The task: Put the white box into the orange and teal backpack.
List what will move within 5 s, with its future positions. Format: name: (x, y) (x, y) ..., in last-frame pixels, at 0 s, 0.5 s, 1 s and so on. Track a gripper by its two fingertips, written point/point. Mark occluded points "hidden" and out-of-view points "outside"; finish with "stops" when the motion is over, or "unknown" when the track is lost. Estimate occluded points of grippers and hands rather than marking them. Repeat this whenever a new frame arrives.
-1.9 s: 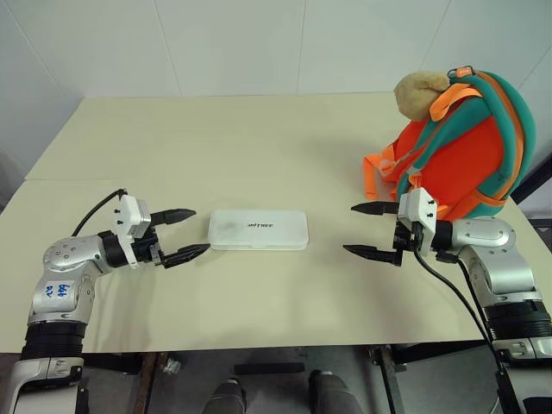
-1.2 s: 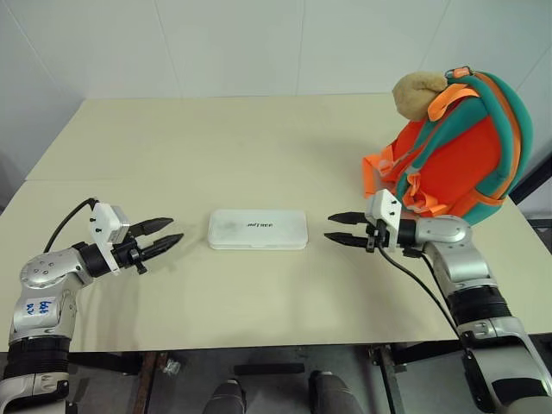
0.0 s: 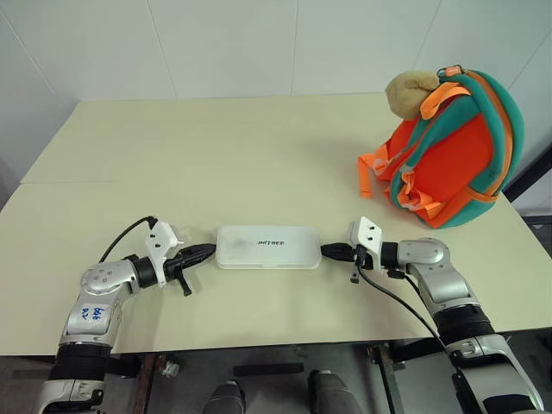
white box: (268, 247) (269, 250) (270, 253) (270, 253) (270, 253) (262, 249) (265, 251) (273, 252) (277, 250) (274, 245) (251, 232)
orange and teal backpack: (451, 150) (451, 150) (451, 150) (453, 150) (454, 150) (463, 153) (464, 153) (468, 156) (468, 156) (467, 152) (447, 147)
tan plush keychain: (410, 94) (410, 94) (410, 94) (412, 93) (412, 93) (421, 97) (422, 97) (426, 100) (427, 100) (425, 96) (402, 91)
left gripper: (215, 245)/(216, 248) (196, 242)/(205, 253) (177, 239)/(194, 257) (207, 250)/(216, 251) (215, 260)/(223, 256) (222, 264)/(232, 251) (229, 263)/(237, 248) (242, 265)/(249, 253) (246, 263)/(253, 256) (244, 260)/(251, 253) (225, 251)/(231, 244)
right gripper: (321, 248)/(321, 251) (343, 235)/(338, 252) (366, 223)/(354, 254) (339, 231)/(331, 255) (325, 250)/(315, 274) (314, 251)/(305, 276) (317, 252)/(310, 280) (326, 255)/(317, 285) (371, 228)/(351, 252) (412, 166)/(392, 171) (391, 150)/(375, 148)

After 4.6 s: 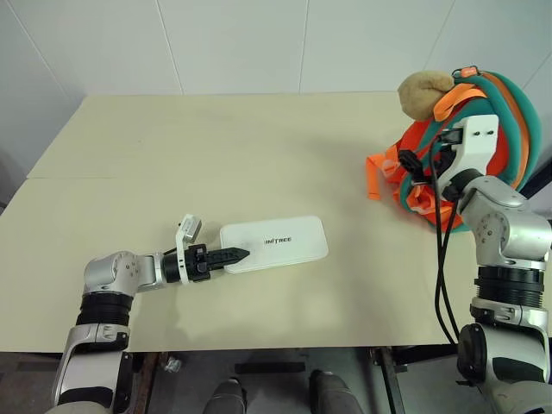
white box: (273, 244) (245, 230) (217, 215) (192, 202) (192, 179) (223, 185) (269, 184) (314, 171) hidden hidden hidden
orange and teal backpack: (467, 151) (442, 147) (418, 142) (350, 181) (334, 190) (337, 191) (336, 191) (338, 192) (342, 195) (338, 195) (336, 194)
tan plush keychain: (424, 95) (396, 91) (368, 86) (298, 159) (292, 182) (298, 184) (295, 185) (292, 188) (291, 189) (285, 184) (276, 170)
left gripper: (243, 259)/(250, 253) (220, 249)/(226, 242) (197, 239)/(202, 232) (177, 231)/(181, 223) (174, 220)/(178, 211) (194, 211)/(201, 215) (239, 189)/(243, 209) (298, 179)/(298, 199) (287, 177)/(287, 204) (249, 160)/(252, 194) (250, 153)/(253, 179)
right gripper: (419, 153)/(400, 153) (384, 149)/(369, 147) (348, 146)/(337, 142) (327, 228)/(322, 232) (323, 242)/(321, 247) (319, 242)/(316, 247) (316, 244)/(313, 249) (311, 245)/(308, 250) stops

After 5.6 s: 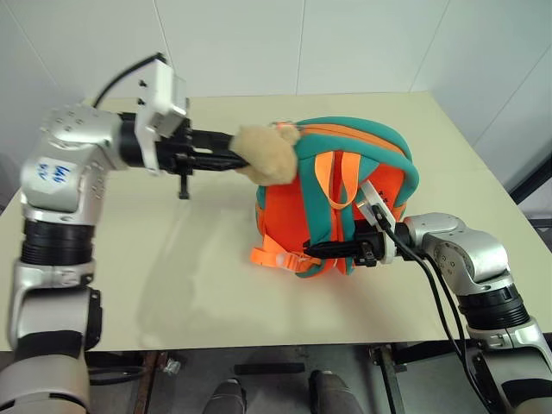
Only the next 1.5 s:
tan plush keychain: (265, 154) (240, 172) (242, 197) (244, 223)
left gripper: (252, 145)/(255, 161) (222, 157)/(227, 179) (215, 178)/(223, 207) (209, 199)/(218, 235)
right gripper: (306, 247)/(304, 252) (321, 236)/(313, 250) (339, 223)/(326, 249) (358, 210)/(338, 247)

